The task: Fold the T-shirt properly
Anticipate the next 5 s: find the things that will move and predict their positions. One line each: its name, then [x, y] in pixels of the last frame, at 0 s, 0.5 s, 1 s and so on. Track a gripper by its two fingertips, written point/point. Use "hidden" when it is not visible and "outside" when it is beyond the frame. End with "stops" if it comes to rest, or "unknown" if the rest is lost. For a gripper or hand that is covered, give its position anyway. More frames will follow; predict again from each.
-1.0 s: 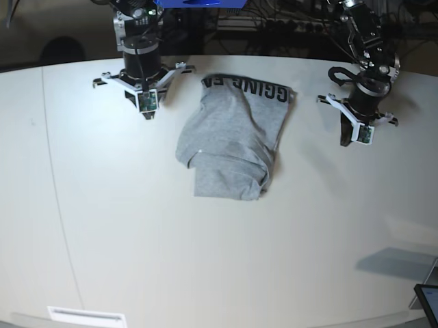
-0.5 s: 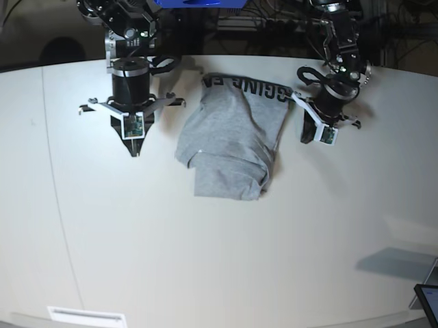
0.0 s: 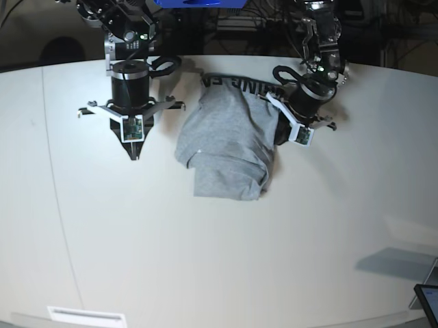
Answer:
grey T-shirt with black lettering: [233, 135] [218, 136] [203, 137] stops
robot's left gripper: [268, 136]/[268, 136] [251, 136]/[250, 136] [243, 139]/[242, 139] [295, 143]/[295, 143] [298, 84]/[298, 84] [297, 66]/[297, 66] [287, 47]/[287, 46] [284, 30]/[284, 30] outside [255, 8]/[255, 8] [251, 14]/[251, 14]
robot's right gripper: [133, 158]/[133, 158] [133, 158]/[133, 158] [133, 157]/[132, 157] [135, 143]/[134, 143] [136, 87]/[135, 87] [145, 65]/[144, 65] [85, 97]/[85, 97] [84, 41]/[84, 41] [78, 1]/[78, 1] [112, 19]/[112, 20] [124, 11]/[123, 11]

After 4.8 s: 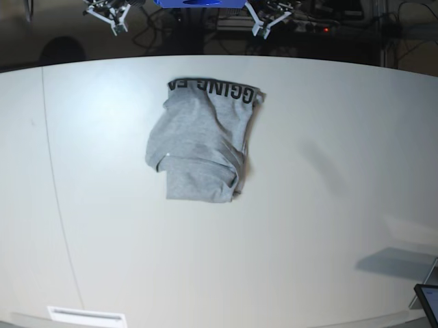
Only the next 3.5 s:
robot's left gripper: [251, 13]/[251, 13] [250, 10]/[250, 10] [250, 10]/[250, 10] [246, 7]/[246, 7] [246, 8]/[246, 8] [243, 14]/[243, 14] [243, 16]/[243, 16] [239, 22]/[239, 22]

